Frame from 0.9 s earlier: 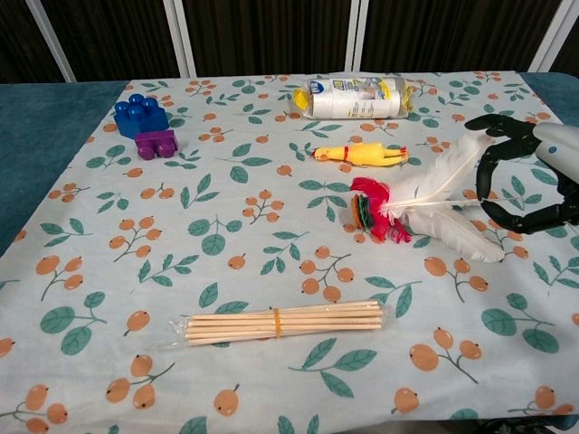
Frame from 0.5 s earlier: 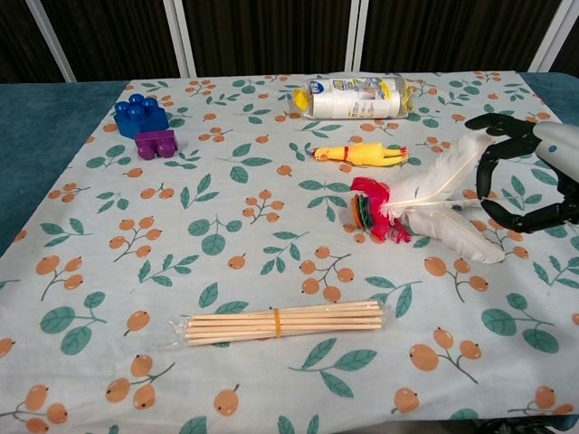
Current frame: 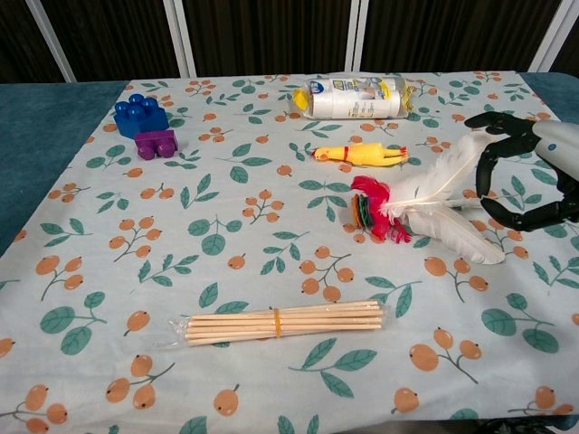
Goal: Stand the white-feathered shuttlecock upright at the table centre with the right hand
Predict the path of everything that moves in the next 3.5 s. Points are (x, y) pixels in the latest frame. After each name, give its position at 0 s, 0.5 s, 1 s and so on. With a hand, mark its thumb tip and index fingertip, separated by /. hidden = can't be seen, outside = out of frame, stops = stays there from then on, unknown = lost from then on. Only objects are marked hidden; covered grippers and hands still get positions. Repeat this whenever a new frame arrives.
white-feathered shuttlecock: (425, 203) (422, 197) (412, 182) (394, 161) (368, 155) (347, 161) stops
five-fingered robot hand: (483, 201)/(481, 194) (474, 183)/(472, 176) (438, 150)/(435, 138) (382, 127)/(375, 110) (342, 130)/(333, 111) (338, 147)/(306, 61) outside outside

